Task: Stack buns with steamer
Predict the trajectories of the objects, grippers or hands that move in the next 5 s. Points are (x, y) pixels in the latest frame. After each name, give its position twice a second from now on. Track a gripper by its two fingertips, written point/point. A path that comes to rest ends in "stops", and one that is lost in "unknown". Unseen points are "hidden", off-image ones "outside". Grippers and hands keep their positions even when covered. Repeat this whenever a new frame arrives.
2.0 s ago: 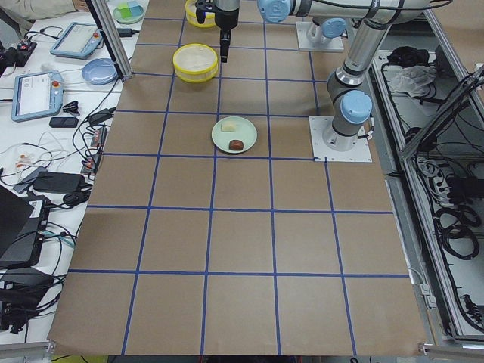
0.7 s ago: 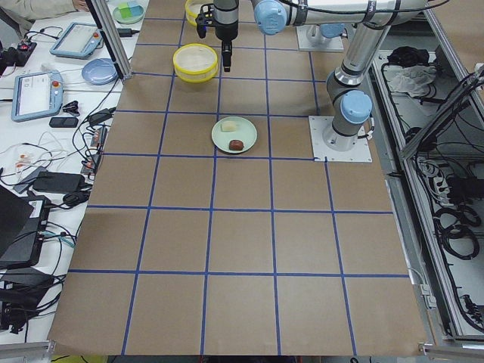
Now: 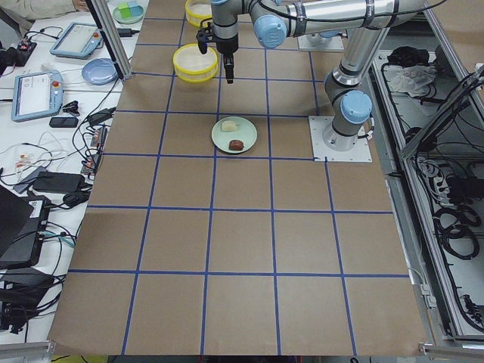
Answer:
pale yellow bun: (228, 126) (228, 126) (228, 126) (228, 126) (228, 126) (228, 126) (223, 120) (210, 102) (197, 84) (194, 73) (194, 65)
robot's left gripper: (230, 83)/(229, 66) (231, 87)/(229, 70) (227, 101)/(225, 85) (224, 117)/(222, 102) (226, 128)/(225, 114) (230, 132)/(228, 120) (229, 131)/(229, 123) (219, 122)/(219, 120) (200, 91)/(200, 90) (189, 62)/(189, 60) (193, 61)/(193, 59)
robot's right gripper: outside outside outside outside (205, 4)/outside (206, 5)/(205, 1) (206, 6)/(206, 2) (206, 7)/(206, 3) (206, 5)/(206, 5) outside outside

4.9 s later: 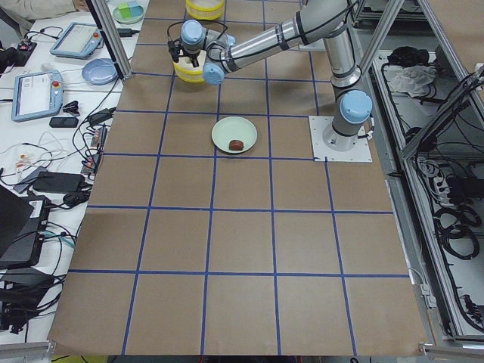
yellow steamer tier: (205, 5) (205, 4) (204, 3) (204, 3) (200, 6) (199, 19) (197, 32) (195, 46) (195, 48) stops
robot's left gripper: (193, 60)/(192, 59) (195, 65)/(194, 64) (198, 69)/(194, 59) (200, 67)/(191, 51) (193, 78)/(187, 61) (198, 103)/(195, 87) (212, 128)/(213, 112) (224, 138)/(227, 122) (225, 144)/(228, 127) (229, 148)/(232, 132) (233, 148)/(236, 134)
robot's right gripper: outside outside outside outside outside (201, 11)/(201, 10) (201, 30)/(201, 30) (200, 36)/(201, 36) (201, 40)/(202, 39) stops

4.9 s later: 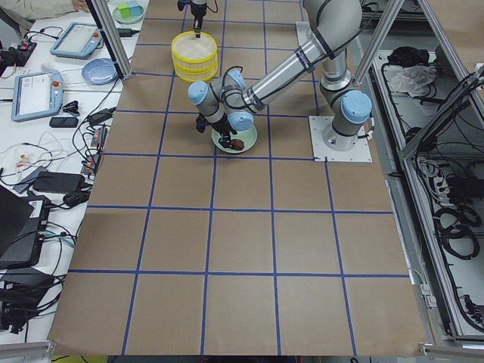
brown bun: (236, 145) (235, 143) (223, 122) (209, 99) (194, 76) (190, 58) (190, 50) (192, 56) stops
robot's left gripper: (233, 148)/(236, 134) (233, 144)/(234, 140) (220, 136)/(221, 134) (205, 114)/(205, 113) (192, 79)/(192, 78) (187, 55)/(187, 53) (189, 49)/(189, 48) (190, 55)/(190, 54) (194, 60)/(189, 49) (194, 59)/(185, 41) (194, 76)/(191, 59)
robot's right gripper: (200, 41)/(200, 40) (200, 41)/(200, 40) (201, 42)/(201, 41) (201, 43)/(202, 40) (201, 30)/(204, 21) (223, 2)/outside outside stops

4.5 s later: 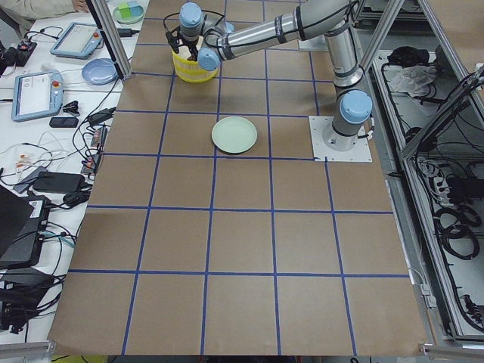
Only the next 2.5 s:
robot's left gripper: (194, 58)/(185, 41) (194, 76)/(191, 59) (208, 85)/(207, 70) (217, 69)/(217, 54) (224, 61)/(223, 46) (228, 63)/(227, 48)

